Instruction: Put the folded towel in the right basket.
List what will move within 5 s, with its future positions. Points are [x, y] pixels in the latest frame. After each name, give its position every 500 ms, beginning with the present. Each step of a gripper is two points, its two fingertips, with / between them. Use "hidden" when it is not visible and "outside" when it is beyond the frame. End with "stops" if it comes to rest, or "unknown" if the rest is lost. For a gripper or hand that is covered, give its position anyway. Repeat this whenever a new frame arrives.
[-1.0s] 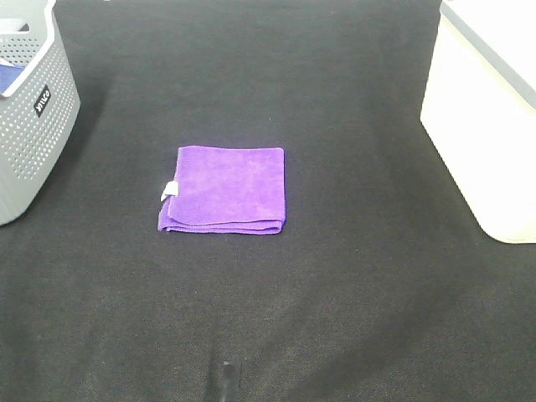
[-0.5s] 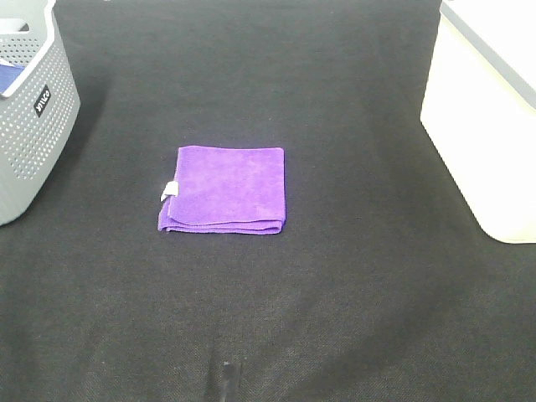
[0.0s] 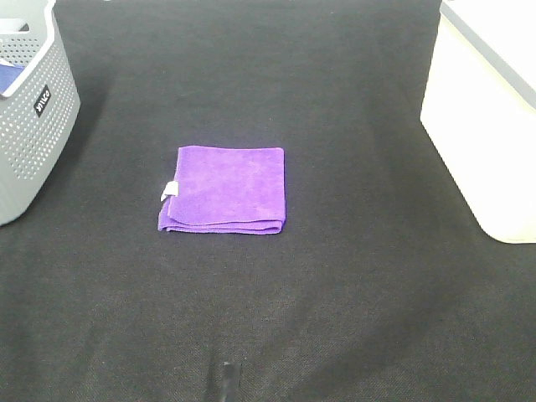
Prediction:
black robot gripper: outside outside outside outside outside outside outside outside [283, 126]/[337, 158] [265, 139]/[314, 164] [240, 156]/[282, 171]

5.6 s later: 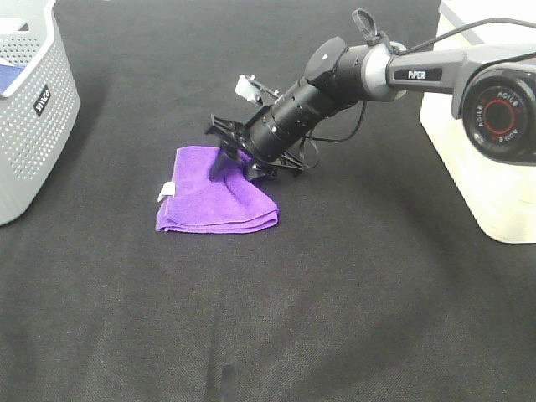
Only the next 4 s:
folded purple towel: [215, 192] [251, 151] [394, 12] [524, 12] hidden hidden hidden hidden hidden
black robot gripper: [211, 178]/[245, 180] [225, 167]/[248, 162] outside outside outside outside outside outside outside

